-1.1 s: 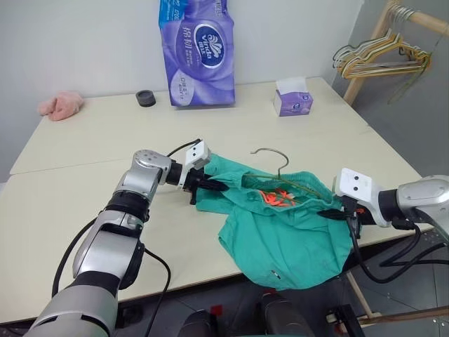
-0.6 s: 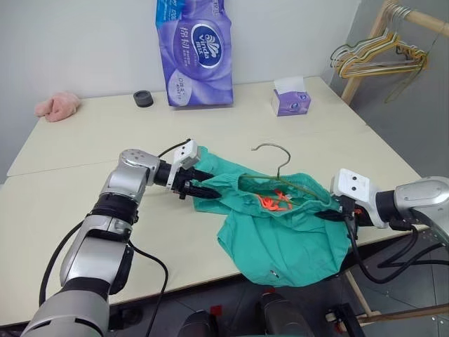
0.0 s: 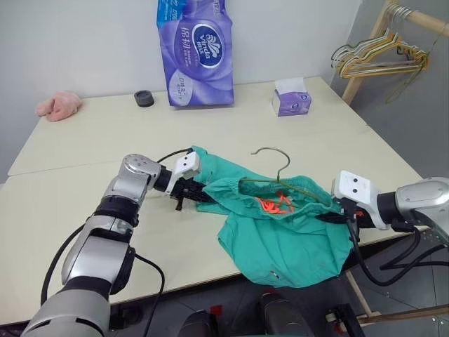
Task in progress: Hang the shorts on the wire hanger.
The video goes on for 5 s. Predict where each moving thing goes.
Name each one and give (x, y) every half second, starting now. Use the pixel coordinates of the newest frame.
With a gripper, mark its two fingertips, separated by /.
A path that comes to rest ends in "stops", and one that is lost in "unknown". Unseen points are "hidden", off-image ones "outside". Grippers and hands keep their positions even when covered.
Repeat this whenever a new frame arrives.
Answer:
teal shorts: (276, 221) (277, 221) (278, 221) (278, 221) (300, 210) (363, 190) (438, 179) (443, 192) (444, 199) (439, 195) (436, 193)
green wire hanger: (277, 188) (279, 190) (282, 190) (284, 183) (332, 160) (398, 137) hidden hidden hidden hidden hidden
left gripper: (219, 201)/(214, 189) (216, 190)/(215, 187) (217, 185)/(218, 179) (218, 177)/(217, 163) (238, 176)/(232, 154) (302, 180)/(300, 149) (363, 173)/(359, 130) (386, 173)/(382, 126) (398, 168)/(395, 120) (396, 156)/(392, 111) (356, 143)/(343, 107)
right gripper: (315, 216)/(318, 214) (317, 219)/(320, 217) (319, 220)/(322, 218) (318, 216)/(321, 214) (343, 209)/(347, 207) (379, 201)/(382, 200) outside outside outside outside outside

